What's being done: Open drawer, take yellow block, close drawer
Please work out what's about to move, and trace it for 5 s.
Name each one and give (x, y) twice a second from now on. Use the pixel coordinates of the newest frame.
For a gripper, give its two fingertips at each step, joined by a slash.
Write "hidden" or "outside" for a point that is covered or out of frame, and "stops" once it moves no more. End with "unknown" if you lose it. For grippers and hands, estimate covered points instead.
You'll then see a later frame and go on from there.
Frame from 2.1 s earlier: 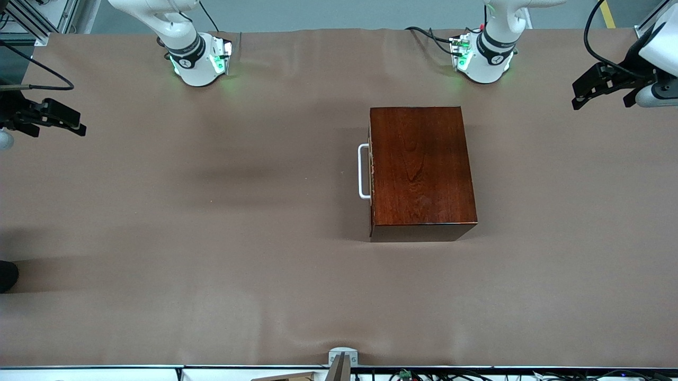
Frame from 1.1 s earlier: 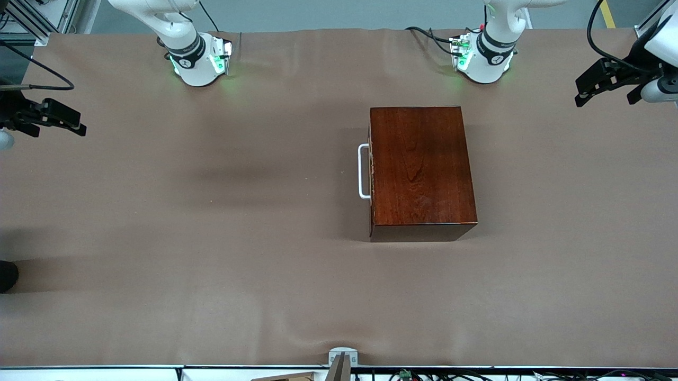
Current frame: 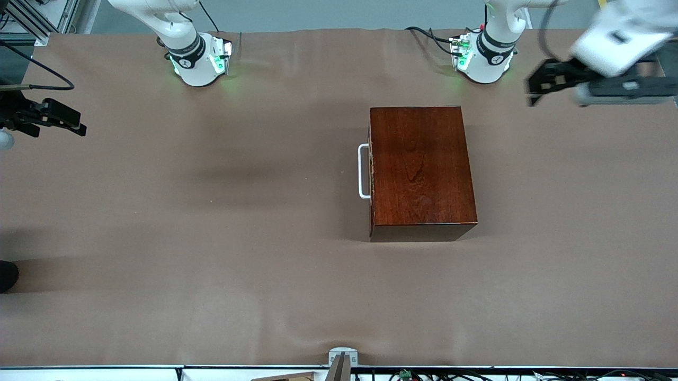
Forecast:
wooden drawer with white handle: (412, 174) (412, 174) (412, 174) (412, 174) (412, 174) (412, 174) (410, 174) (397, 174) (379, 174) (364, 174) (358, 174)
yellow block: hidden hidden hidden hidden hidden hidden hidden (367, 164) (357, 164) (342, 165) (335, 165)
robot's left gripper: (535, 103)/(583, 103) (425, 126)/(468, 131) (344, 159)/(379, 160) (320, 169)/(351, 166) (330, 171)/(358, 168) (337, 171)/(364, 166) (334, 176)/(360, 168) (322, 177)/(349, 168) (299, 176)/(328, 168) (277, 175)/(306, 168) (300, 181)/(330, 169)

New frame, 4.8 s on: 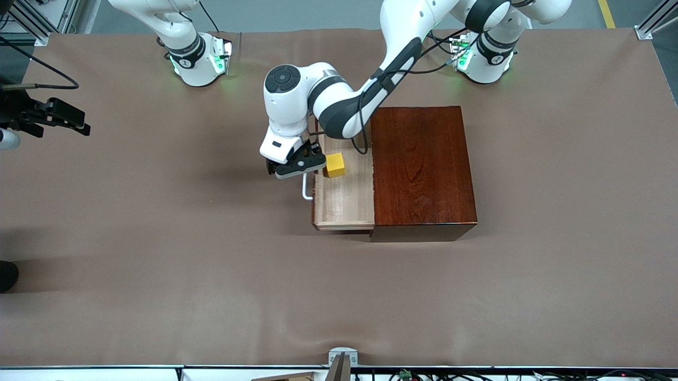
robot's left gripper: (281, 176)/(310, 168) (319, 175)/(352, 160) (433, 156)/(474, 138) (570, 127)/(622, 114) (621, 120)/(676, 113) (599, 115)/(651, 112) (613, 114)/(666, 112) stops
robot's right gripper: (44, 133)/(87, 131) (47, 133)/(90, 132) (89, 128)/(128, 140) (122, 140)/(156, 154) (151, 145)/(180, 165) (202, 134)/(226, 161) (267, 133)/(284, 163) (306, 139)/(319, 168) (327, 142)/(336, 171) (333, 142)/(341, 170) (338, 153)/(343, 169)

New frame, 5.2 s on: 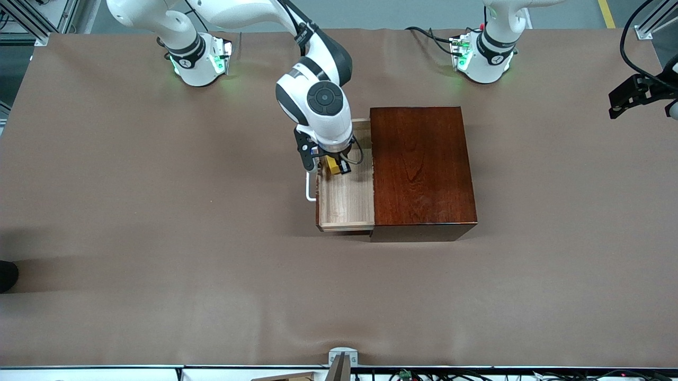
yellow block: (336, 163) (330, 163) (310, 174) (262, 197) (213, 198) (181, 193) (159, 196) (161, 196) (165, 194) stops
robot's left gripper: (613, 115)/(666, 113) (615, 113)/(668, 111) (615, 112)/(668, 110) (613, 112)/(666, 110) (612, 112)/(665, 110) (605, 112)/(656, 111) (511, 123)/(555, 121) (368, 164)/(404, 155) (302, 183)/(333, 170) (270, 186)/(296, 171) (270, 186)/(292, 169)
robot's right gripper: (339, 154)/(344, 169) (336, 153)/(341, 170) (314, 163)/(322, 180) (259, 183)/(270, 199) (207, 191)/(221, 203) (176, 186)/(192, 194) (155, 189)/(170, 194) (157, 190)/(172, 193) (160, 189)/(175, 191) (155, 187)/(180, 189) (134, 183)/(164, 185)

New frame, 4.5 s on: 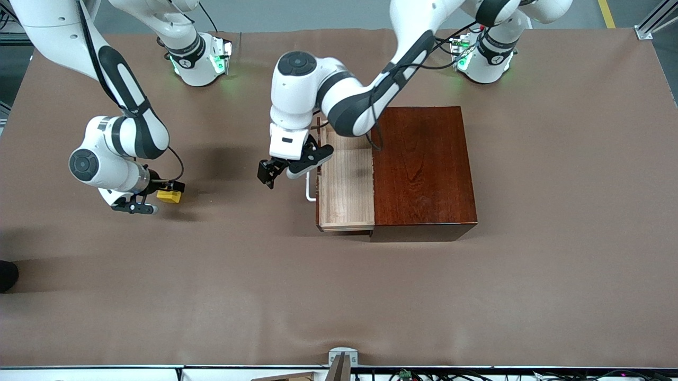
wooden drawer with white handle: (360, 175) (361, 175) (361, 175) (362, 175) (383, 174) (412, 174) stops
robot's left gripper: (270, 187)/(296, 172) (271, 187)/(292, 170) (280, 190)/(298, 171) (286, 191)/(303, 171) (305, 195)/(319, 171) (344, 199)/(353, 171) (346, 200)/(356, 173) (352, 201)/(370, 173) (430, 194)/(461, 168) (506, 174)/(548, 158) (558, 146)/(605, 138)
robot's right gripper: (155, 186)/(180, 189) (131, 183)/(161, 185) (103, 172)/(136, 174) (71, 147)/(109, 149) (61, 124)/(102, 124) (55, 125)/(97, 125) stops

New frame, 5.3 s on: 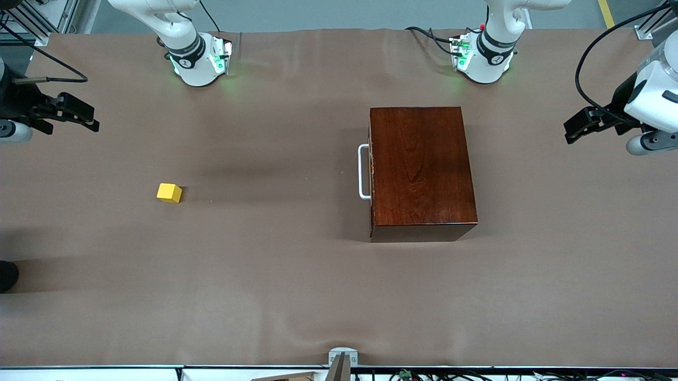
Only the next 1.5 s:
robot's left gripper: (570, 140)/(616, 131) (581, 132)/(629, 125) (598, 125)/(647, 120) (591, 121)/(641, 117)

